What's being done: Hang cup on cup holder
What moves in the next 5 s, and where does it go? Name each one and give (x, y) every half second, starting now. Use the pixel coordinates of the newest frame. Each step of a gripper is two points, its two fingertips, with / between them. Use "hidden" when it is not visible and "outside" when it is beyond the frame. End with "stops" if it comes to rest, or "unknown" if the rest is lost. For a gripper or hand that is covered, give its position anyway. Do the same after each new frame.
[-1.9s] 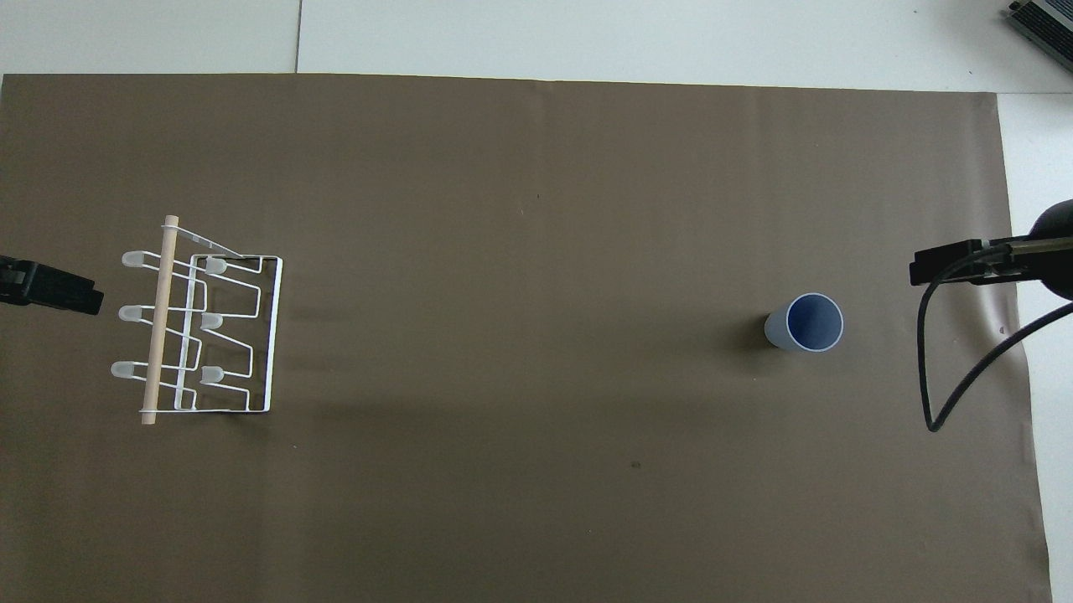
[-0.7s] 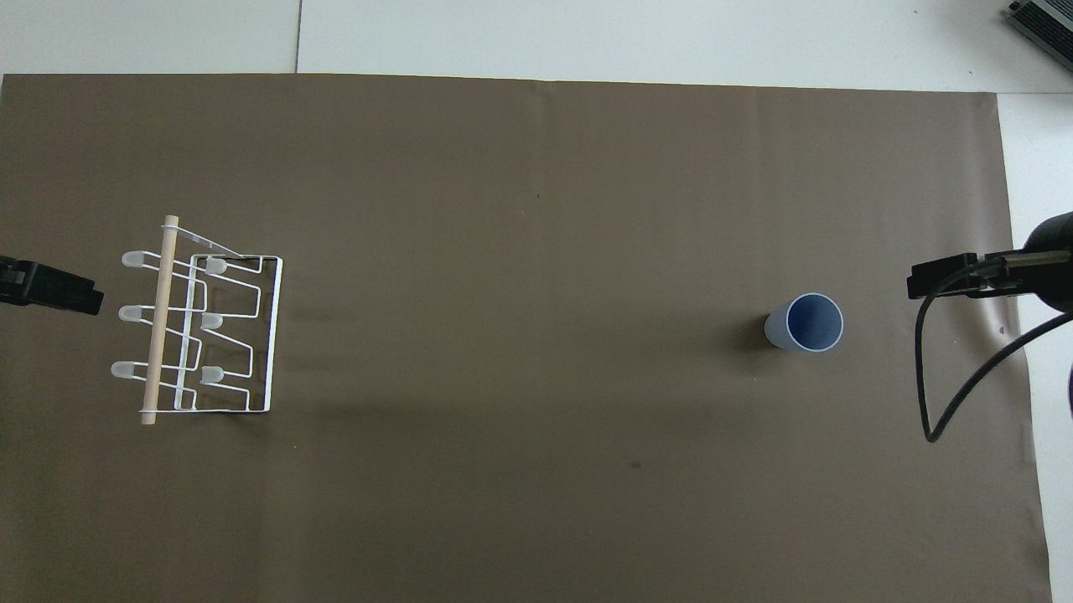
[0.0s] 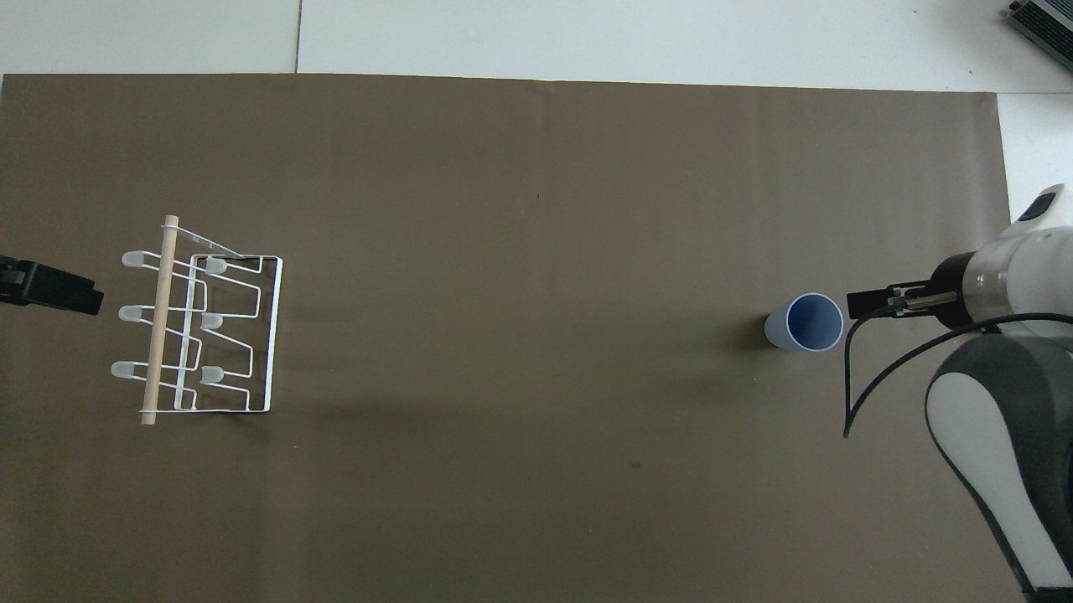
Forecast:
blue plastic cup: (805, 323) (805, 323) (805, 323) (805, 323) (805, 323) (806, 325) (813, 310) (772, 281) (746, 275) (688, 297) (623, 323)
robot's left gripper: (88, 300)/outside (88, 300)/outside (88, 300)/outside (88, 300)/outside (88, 300)/outside (87, 300)/outside (91, 288)/outside (93, 273)/outside (107, 274)/(15, 264) (165, 291)/(95, 248) (320, 333)/(269, 264)
robot's right gripper: (931, 295)/(856, 303) (896, 303)/(833, 315) (882, 304)/(823, 321) (871, 308)/(825, 321) (855, 313)/(827, 320) (837, 318)/(835, 318) (844, 303)/(841, 304) (799, 271)/(797, 272) (748, 287)/(747, 287) (704, 315)/(703, 314) (657, 333)/(656, 333)

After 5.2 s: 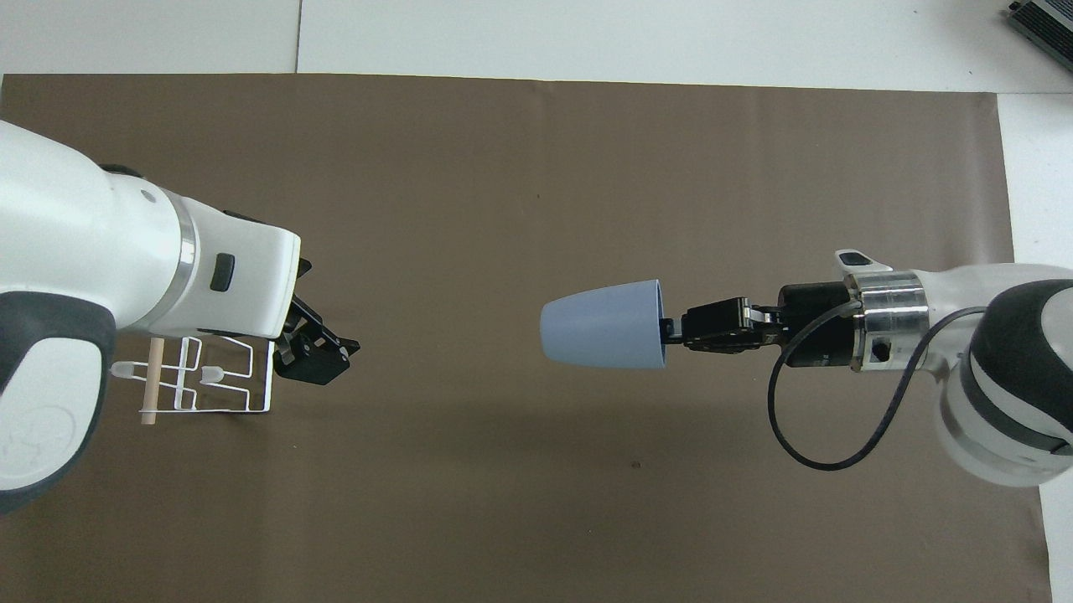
blue plastic cup: (605, 325) (548, 331) (505, 336) (495, 337) (495, 338) (482, 341) (455, 341) (391, 338) (314, 326) (232, 303) hidden
robot's left gripper: (359, 348)/(320, 272) (413, 370)/(392, 284) (454, 381)/(438, 292) (483, 389)/(469, 301) (484, 374)/(472, 308) (477, 381)/(463, 317) (432, 380)/(415, 320) (326, 376)/(310, 317) (233, 366)/(218, 303) (141, 341)/(126, 275) (136, 314)/(132, 252)
robot's right gripper: (630, 333)/(629, 332) (560, 344)/(559, 343) (534, 347)/(533, 346) (536, 345)/(536, 344) (536, 348)/(536, 347) (547, 345)/(541, 335) (634, 335)/(614, 312) (736, 315)/(688, 303) (828, 279)/(756, 286) (928, 264)/(840, 274) (1018, 296)/(922, 295)

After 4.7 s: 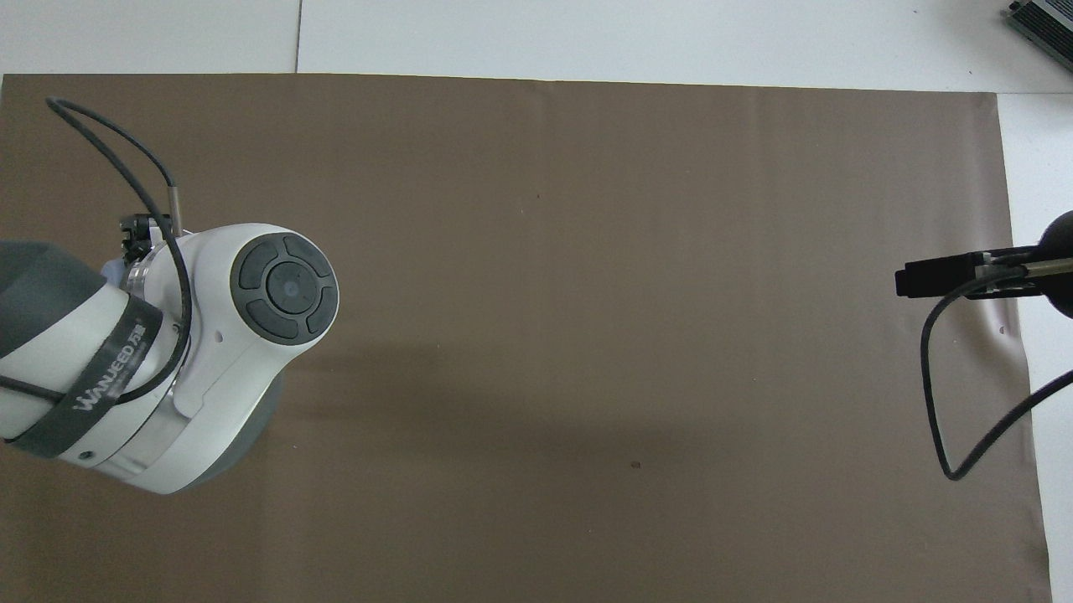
blue plastic cup: (148, 285) hidden hidden (163, 248) (157, 247) (160, 249) hidden hidden (245, 275) stops
robot's left gripper: (131, 324)/(123, 260) (134, 301)/(135, 239) (160, 287)/(166, 229) (135, 268)/(143, 209) (126, 268)/(134, 211) (133, 276)/(143, 204) (137, 283)/(144, 208) (173, 302)/(152, 226) (224, 303)/(166, 242) (175, 293)/(93, 257) (113, 285)/(13, 274)
robot's right gripper: (1000, 278)/(903, 282) (1003, 300)/(909, 300) (1005, 300)/(909, 302) (1002, 310)/(906, 312) (999, 312)/(904, 314) (1006, 304)/(909, 306) (998, 299)/(903, 301) stops

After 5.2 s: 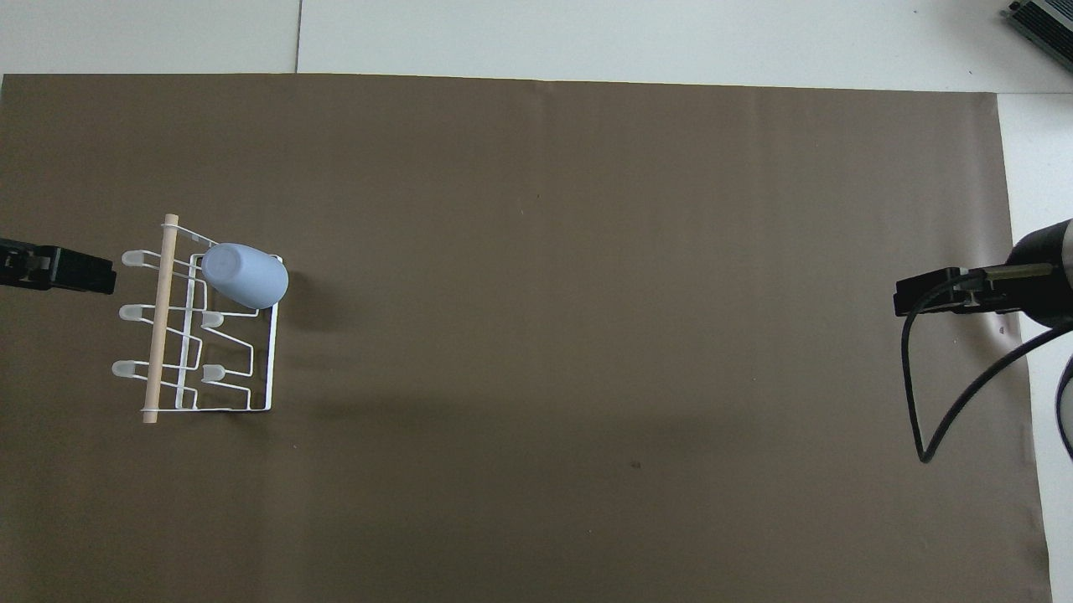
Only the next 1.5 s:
robot's left gripper: (102, 279)/(1, 270) (64, 261)/outside (68, 267)/outside unknown

